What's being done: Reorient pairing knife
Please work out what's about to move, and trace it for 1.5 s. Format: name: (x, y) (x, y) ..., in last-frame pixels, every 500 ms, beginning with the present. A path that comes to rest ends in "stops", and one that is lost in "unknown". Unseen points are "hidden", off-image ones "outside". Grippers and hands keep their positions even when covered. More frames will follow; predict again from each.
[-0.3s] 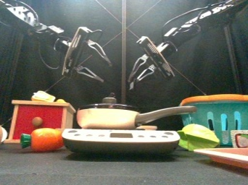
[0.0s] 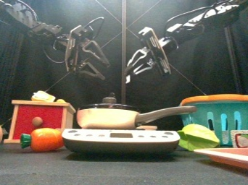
small white paring knife: (127, 75) (126, 62) (125, 58) (125, 58)
robot's left gripper: (101, 66) (106, 48) (113, 45) (118, 50)
robot's right gripper: (133, 67) (131, 55) stops

